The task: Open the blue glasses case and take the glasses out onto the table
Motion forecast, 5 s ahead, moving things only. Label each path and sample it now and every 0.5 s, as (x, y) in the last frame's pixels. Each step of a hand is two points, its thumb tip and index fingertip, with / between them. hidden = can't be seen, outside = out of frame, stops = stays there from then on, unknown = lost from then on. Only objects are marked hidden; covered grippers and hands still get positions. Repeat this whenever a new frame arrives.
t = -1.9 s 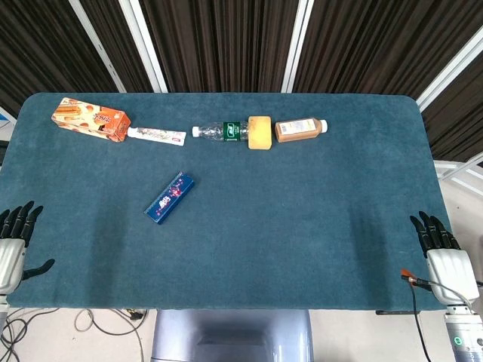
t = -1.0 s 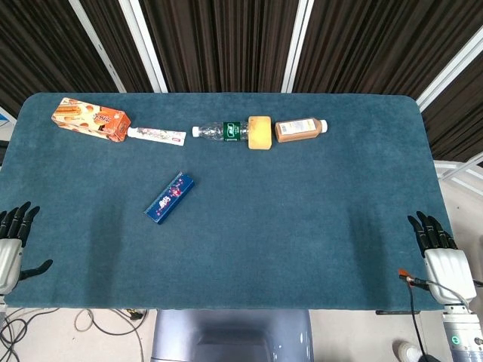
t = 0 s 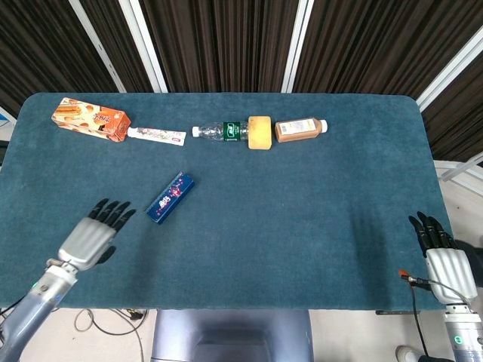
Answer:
left robot hand: (115, 248)/(135, 210) (148, 243)/(175, 214) (155, 241)/(177, 219) (140, 238)/(162, 216) (123, 235)/(143, 208) (118, 236)/(140, 205) (126, 219)/(140, 180) (137, 208)/(147, 167) (143, 206)/(153, 168) (149, 207)/(158, 170) (151, 207)/(160, 170)

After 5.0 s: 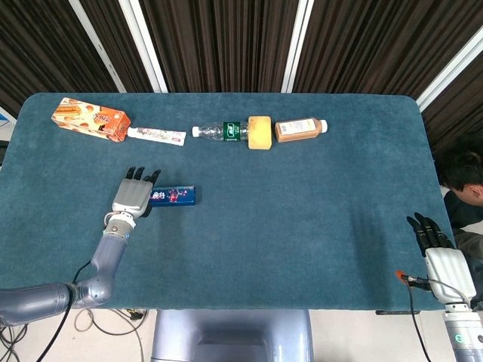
blue glasses case: (167, 196) (167, 196) (167, 196) (168, 194) (168, 192) (168, 185) (168, 185) (168, 185) (168, 185) (166, 187) (157, 196)
left robot hand: (151, 207)/(160, 170) (152, 206)/(161, 171) (152, 204)/(161, 172) (152, 199)/(160, 170) (149, 189)/(155, 161) (143, 181)/(145, 151) (146, 185)/(148, 151) (134, 198)/(140, 162) (131, 224)/(139, 192) (135, 232)/(145, 200) (136, 245)/(146, 216)

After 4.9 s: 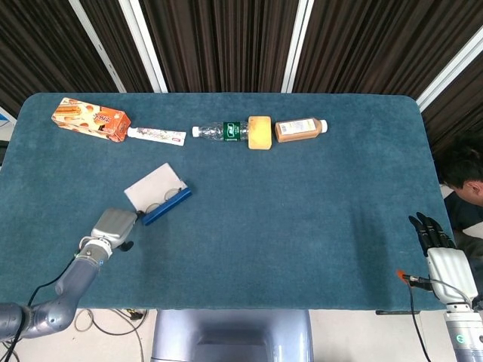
blue glasses case: (158, 194) (155, 207) (158, 215) (162, 218) (164, 219) (164, 219) (164, 219) (167, 219) (170, 216) (171, 213) (172, 211)
thin-rimmed glasses: (164, 203) (165, 208) (170, 211) (174, 211) (175, 210) (175, 210) (175, 210) (176, 209) (177, 203) (176, 200) (175, 197)
left robot hand: (133, 244)/(143, 214) (147, 252)/(160, 224) (163, 251)/(176, 225) (172, 240)/(182, 219) (178, 232)/(184, 213) (184, 226)/(189, 207) (188, 220)/(197, 194) (192, 218)/(203, 187) (195, 210)/(203, 178) (194, 201)/(200, 169) (191, 196)/(195, 164)

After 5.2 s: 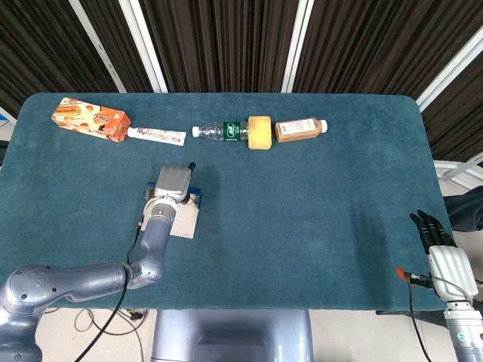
blue glasses case: (172, 210) (172, 210) (172, 210) (172, 210) (172, 210) (172, 210) (172, 210) (171, 208) (169, 205) (165, 206) (162, 208)
thin-rimmed glasses: (175, 197) (175, 197) (175, 197) (175, 197) (175, 197) (175, 197) (175, 196) (174, 194) (172, 190) (168, 193) (165, 194)
left robot hand: (189, 195)/(194, 164) (178, 196)/(180, 165) (166, 196)/(168, 171) (173, 194)/(176, 174) (175, 193)/(178, 177) (175, 193)/(178, 180) (175, 192)/(177, 182) (174, 189)/(177, 180) (172, 187)/(175, 177) (168, 189)/(171, 179) (165, 191)/(168, 181)

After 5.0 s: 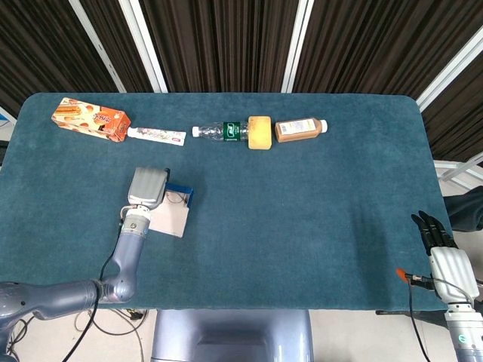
blue glasses case: (162, 208) (161, 207) (156, 203) (153, 200) stops
thin-rimmed glasses: (165, 195) (160, 207) (155, 224) stops
left robot hand: (165, 191)/(168, 181) (163, 190)/(167, 180) (157, 188)/(160, 176) (153, 194)/(154, 177) (153, 208)/(155, 189) (148, 220)/(149, 205) (147, 224)/(148, 213) (152, 224)/(153, 216) (154, 224)/(155, 217) stops

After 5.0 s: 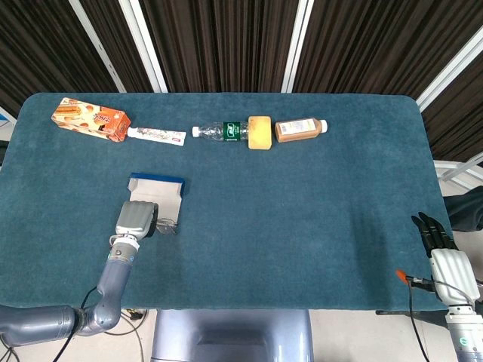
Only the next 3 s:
thin-rimmed glasses: (155, 225) (159, 220) (179, 216) (206, 221) (219, 222) stops
left robot hand: (155, 223)/(156, 219) (158, 219)/(159, 216) (177, 214)/(179, 210) (205, 218)/(207, 213) (217, 225)/(220, 213) (208, 230)/(214, 200) (144, 241)/(149, 188)

